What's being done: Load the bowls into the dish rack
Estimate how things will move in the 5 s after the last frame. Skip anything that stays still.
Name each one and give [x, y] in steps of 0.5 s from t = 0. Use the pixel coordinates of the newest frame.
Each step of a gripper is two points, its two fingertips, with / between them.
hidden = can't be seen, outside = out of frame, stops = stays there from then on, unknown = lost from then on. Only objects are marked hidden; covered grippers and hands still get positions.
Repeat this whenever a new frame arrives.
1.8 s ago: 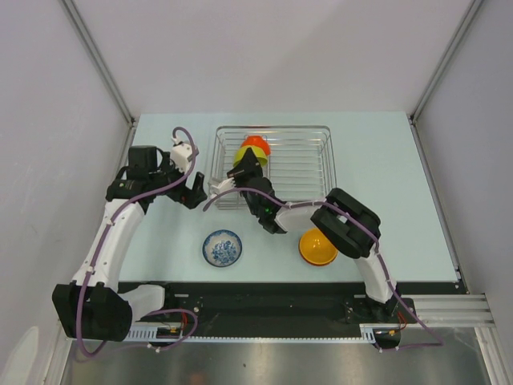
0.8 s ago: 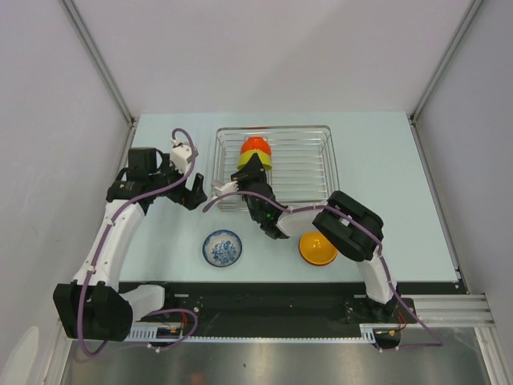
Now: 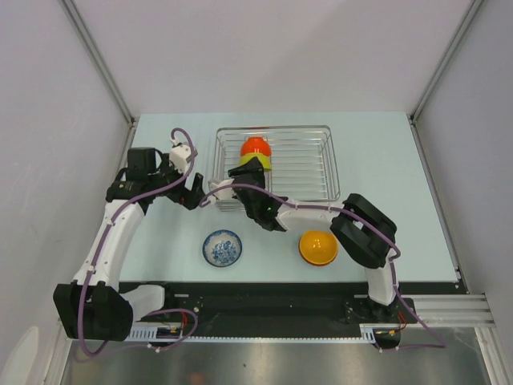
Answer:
robot's left gripper: [185, 183]/[206, 197] [185, 183]/[206, 197] [185, 183]/[206, 197] [185, 183]/[206, 197] [186, 184]/[205, 199] [188, 163]/[209, 175] [208, 155]/[229, 168] [208, 155]/[228, 168] [208, 155]/[228, 168] [211, 157]/[232, 171] [213, 158]/[233, 172]
robot's right gripper: [256, 169]/[255, 158] [255, 178]/[254, 164] [259, 186]/[257, 171] [255, 190]/[253, 173] [283, 161]/[291, 142] [295, 157]/[307, 141] [277, 162]/[289, 150] [266, 165]/[277, 154] [266, 168]/[277, 157] [269, 163]/[281, 153] [264, 156]/[276, 146]

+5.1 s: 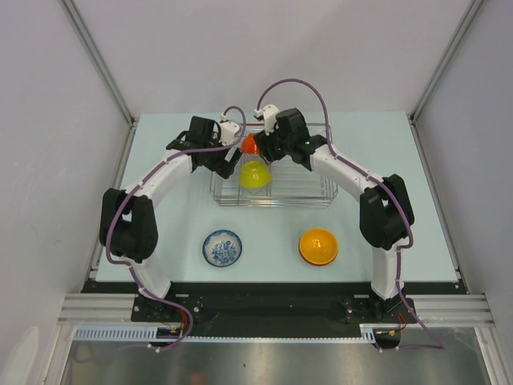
blue and white patterned bowl: [222, 248] [222, 248] [222, 248] [222, 248] [222, 248] [222, 248] [222, 248] [222, 248] [222, 248] [216, 251] [210, 254]
robot's left gripper: [213, 158]/[233, 172] [212, 158]/[232, 172] [211, 158]/[232, 172] [212, 158]/[232, 172] [211, 161]/[232, 175] [211, 163]/[231, 178] [211, 164]/[231, 178] [207, 170]/[225, 189] [196, 216]/[209, 238] [202, 241]/[206, 249] [207, 244]/[208, 244]
robot's right gripper: [260, 155]/[273, 146] [258, 160]/[271, 151] [262, 160]/[275, 151] [259, 161]/[272, 151] [258, 160]/[271, 151] [261, 163]/[274, 153] [263, 155]/[276, 145] [296, 147]/[311, 134] [322, 188]/[343, 169] [328, 190]/[350, 170] [328, 192]/[350, 172]

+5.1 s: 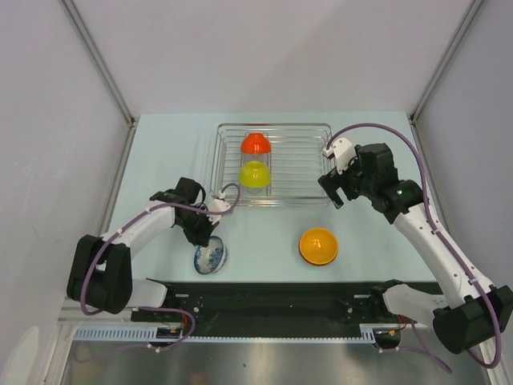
blue and white patterned bowl: [210, 255] [219, 234] [230, 202] [262, 173] [279, 157] [280, 157] [283, 158] [284, 162] [294, 151] [306, 145] [307, 143]
robot's left gripper: [207, 244]/[207, 244] [208, 221]/[208, 221] [218, 190]/[218, 190] [256, 156]/[256, 156] [267, 148]/[267, 148] [267, 151]/[267, 151] [268, 151]/[268, 151] [258, 146]/[274, 161] [218, 162]/[236, 180] [205, 173]/[224, 190] [203, 173]/[221, 190]
robot's right gripper: [328, 192]/[350, 172] [321, 190]/[342, 170] [302, 183]/[321, 164] [287, 155]/[305, 141] [290, 150]/[303, 140] [293, 152]/[300, 147] [297, 147]/[297, 147] [297, 151]/[297, 151] [307, 136]/[307, 136] stops

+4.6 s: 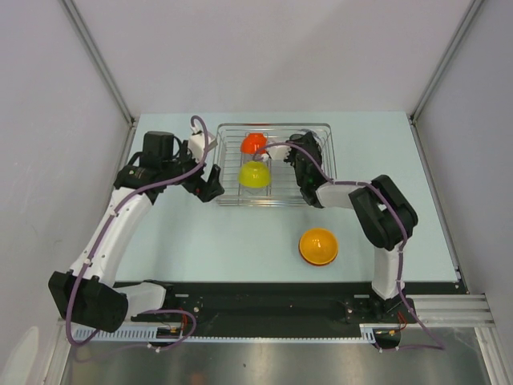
robot's left gripper: [205, 173]/[223, 190] [202, 173]/[221, 190] [199, 173]/[219, 191] [199, 173]/[218, 190] [198, 172]/[217, 190] [197, 172]/[217, 189] [197, 172]/[217, 189] [197, 170]/[216, 188] [197, 170]/[216, 187] [196, 168]/[216, 185] [189, 176]/[210, 190]
robot's right gripper: [308, 133]/[308, 133] [307, 134]/[307, 134] [307, 134]/[307, 134] [305, 136]/[305, 135] [302, 142]/[302, 140] [302, 151]/[302, 148] [303, 155]/[303, 151] [307, 167]/[307, 162] [308, 169]/[309, 163] [304, 163]/[305, 156] [304, 158]/[306, 152]

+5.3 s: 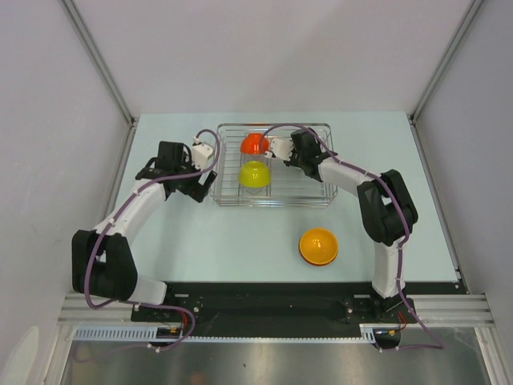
yellow-orange bowl: [318, 246] [318, 246] [318, 246] [318, 246] [318, 246] [319, 246] [320, 247] [322, 235] [326, 219] [352, 215] [367, 217]
robot's left gripper: [185, 178]/[206, 193] [183, 179]/[205, 194] [186, 179]/[207, 194] [189, 170]/[210, 188] [187, 175]/[208, 194] [187, 180]/[208, 199] [188, 185]/[208, 203] [189, 186]/[209, 205] [189, 186]/[209, 205] [190, 190]/[209, 209] [191, 191]/[210, 210]
robot's right gripper: [307, 158]/[310, 151] [316, 152]/[318, 146] [316, 162]/[320, 153] [326, 206]/[333, 189] [332, 233]/[339, 217] [329, 240]/[334, 230] [328, 233]/[328, 233] [329, 222]/[329, 222] [335, 197]/[335, 197] [373, 188]/[373, 188] [382, 209]/[382, 209]

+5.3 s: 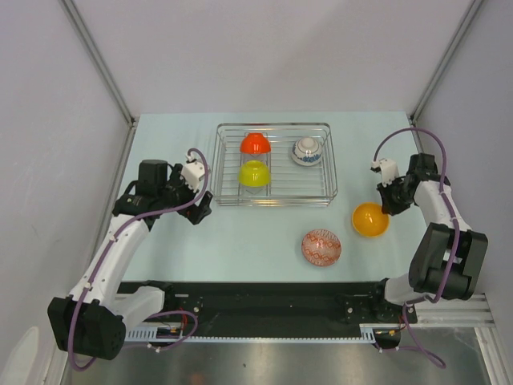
red and white patterned bowl: [321, 247] [321, 247] [321, 247] [321, 247] [321, 247] [321, 247] [322, 248] [323, 251] [323, 243] [321, 214] [318, 174]
robot's right gripper: [384, 210]/[384, 210] [382, 214]/[388, 210] [376, 195]/[384, 188] [345, 229]/[349, 221] [333, 242]/[337, 235] [333, 236]/[337, 230] [332, 238]/[335, 234] [331, 237]/[331, 237] [331, 235]/[331, 235] [331, 197]/[331, 197] [328, 159]/[328, 159]

